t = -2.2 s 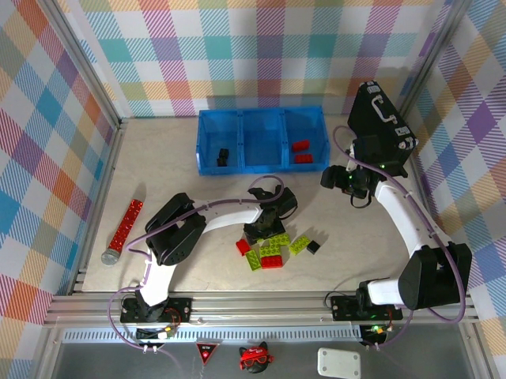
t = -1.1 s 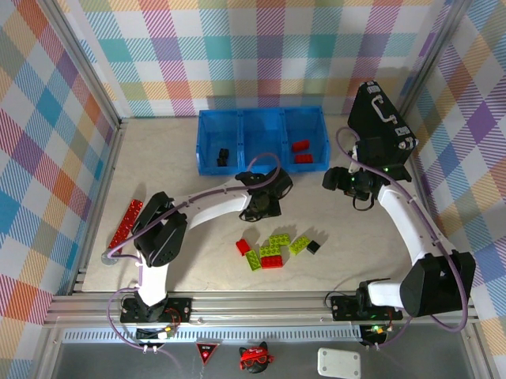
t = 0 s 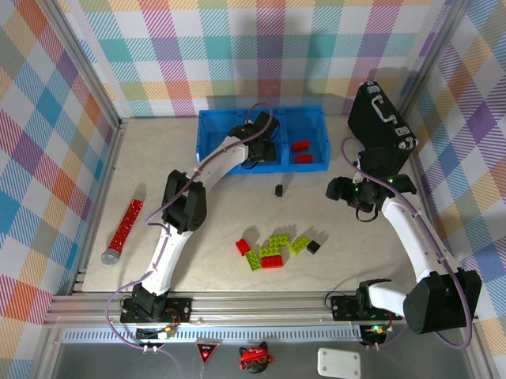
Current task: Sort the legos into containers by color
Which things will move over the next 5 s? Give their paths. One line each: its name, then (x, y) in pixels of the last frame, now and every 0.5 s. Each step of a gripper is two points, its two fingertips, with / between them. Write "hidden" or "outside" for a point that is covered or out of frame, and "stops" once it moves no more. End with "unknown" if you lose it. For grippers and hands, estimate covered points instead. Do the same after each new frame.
robot's left gripper: (252, 156)/(267, 155) (249, 158)/(266, 157) (249, 158)/(267, 157) (243, 150)/(261, 150) (220, 175)/(238, 176) (204, 182)/(222, 184) (198, 191)/(215, 194) stops
robot's right gripper: (332, 193)/(352, 201) (332, 193)/(352, 201) (332, 195)/(352, 202) (326, 207)/(345, 213) (313, 229)/(331, 234) (305, 240)/(324, 242) (294, 240)/(314, 235) (289, 248)/(307, 236) (290, 251)/(307, 239) (291, 250)/(306, 240) (290, 242)/(305, 232)

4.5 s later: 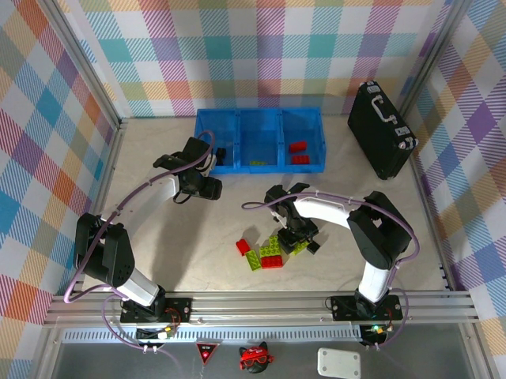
lime green lego brick: (300, 245) hidden hidden hidden (257, 162) (258, 157) (257, 156) (255, 155) (255, 149) stops
robot's left gripper: (196, 188)/(214, 192) (196, 188)/(214, 192) (196, 188)/(214, 191) (195, 187)/(213, 190) (194, 186)/(212, 189) (194, 186)/(212, 189) (194, 186)/(212, 189) (194, 186)/(212, 189) (195, 185)/(212, 189) (197, 186)/(214, 189) (210, 188)/(227, 191)
robot's right gripper: (291, 250)/(306, 240) (290, 242)/(305, 232) (281, 220)/(297, 212) (262, 190)/(279, 183) (250, 164)/(267, 160) (254, 153)/(270, 151) (251, 158)/(266, 157) (249, 155)/(267, 154) (249, 140)/(269, 139) (265, 162)/(285, 160) (284, 189)/(304, 187)

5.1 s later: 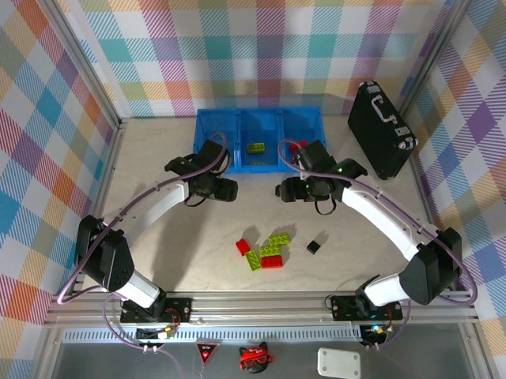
robot's left gripper: (213, 190)/(231, 193) (225, 216)/(243, 217) (227, 238)/(244, 235) (232, 245)/(249, 241) (237, 249)/(247, 247) (246, 237)/(254, 235) (271, 207)/(280, 207) (294, 164)/(302, 165) (294, 149)/(303, 150) (291, 152)/(300, 153) (291, 152)/(303, 153)
robot's right gripper: (286, 194)/(306, 192) (294, 213)/(314, 212) (294, 222)/(313, 222) (299, 235)/(318, 235) (299, 235)/(318, 234) (303, 230)/(322, 230) (319, 225)/(339, 228) (325, 224)/(346, 227) stops

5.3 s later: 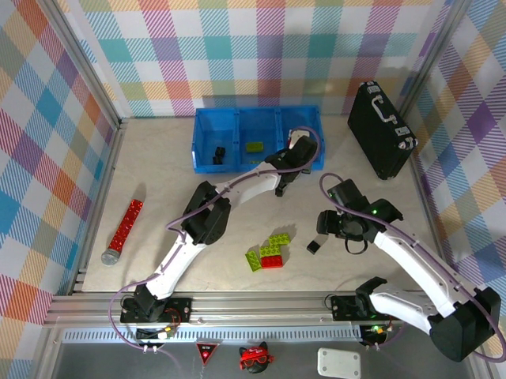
black lego brick: (313, 247) (313, 247) (313, 247) (313, 247) (313, 247) (313, 247) (312, 247) (309, 241) (287, 225) (249, 228) (239, 228)
robot's left gripper: (291, 154)/(304, 156) (277, 159)/(290, 162) (232, 169)/(246, 169) (205, 179)/(219, 181) (202, 185)/(215, 187) (202, 183)/(215, 186) (202, 183)/(215, 185) (201, 182)/(214, 185) (184, 174)/(197, 175) (179, 172)/(192, 172) (179, 172)/(192, 172)
robot's right gripper: (324, 226)/(344, 229) (316, 226)/(336, 228) (309, 228)/(329, 229) (308, 233)/(327, 235) (311, 236)/(327, 246) (308, 240)/(320, 251) (308, 244)/(317, 252) (306, 237)/(314, 244) (284, 214)/(294, 218) (257, 205)/(268, 204) (237, 222)/(250, 217)

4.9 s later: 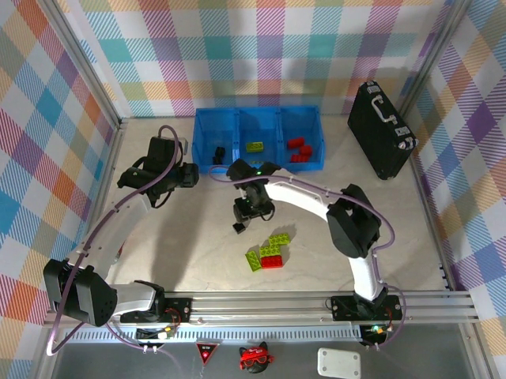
black lego brick: (239, 227) (240, 228) (240, 228) (240, 227) (239, 225) hidden hidden hidden (205, 160) stops
robot's left gripper: (179, 172)/(192, 172) (177, 171)/(190, 171) (177, 171)/(190, 171) (177, 171)/(190, 171) (176, 170)/(189, 170) (174, 169)/(187, 169) (174, 170)/(187, 170) (174, 170)/(187, 169) (175, 171)/(189, 171) (177, 171)/(191, 171) (185, 181)/(199, 179)
robot's right gripper: (243, 219)/(256, 214) (234, 228)/(247, 221) (235, 229)/(246, 223) (235, 228)/(245, 224) (234, 225)/(242, 221) (220, 185)/(228, 182) (213, 164)/(221, 162) (208, 153)/(216, 151) (205, 155)/(217, 152) (211, 154)/(223, 151) (238, 182)/(252, 178)

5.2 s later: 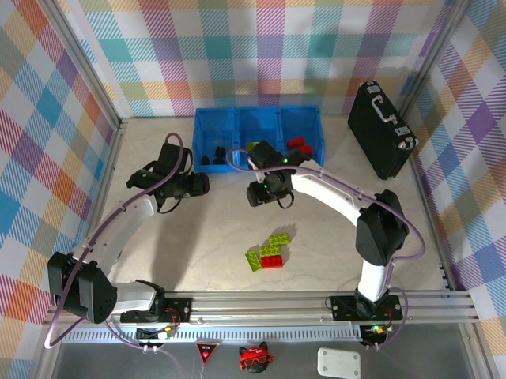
lime green lego brick: (279, 239) (279, 239) (279, 239) (279, 239) (278, 239) (278, 240) (279, 240) (273, 229) (263, 199) (258, 176) (256, 163)
robot's left gripper: (191, 186)/(204, 184) (199, 196)/(213, 194) (201, 200)/(214, 198) (201, 200)/(215, 198) (202, 199)/(215, 198) (202, 199)/(216, 198) (203, 200)/(216, 198) (202, 199)/(216, 198) (197, 200)/(211, 198) stops
robot's right gripper: (254, 201)/(267, 196) (266, 227)/(283, 224) (269, 236)/(290, 234) (269, 238)/(288, 236) (269, 238)/(289, 236) (268, 241)/(289, 238) (269, 241)/(288, 239) (265, 234)/(284, 231) (253, 200)/(271, 198) (246, 165)/(264, 164) (248, 157)/(265, 156)

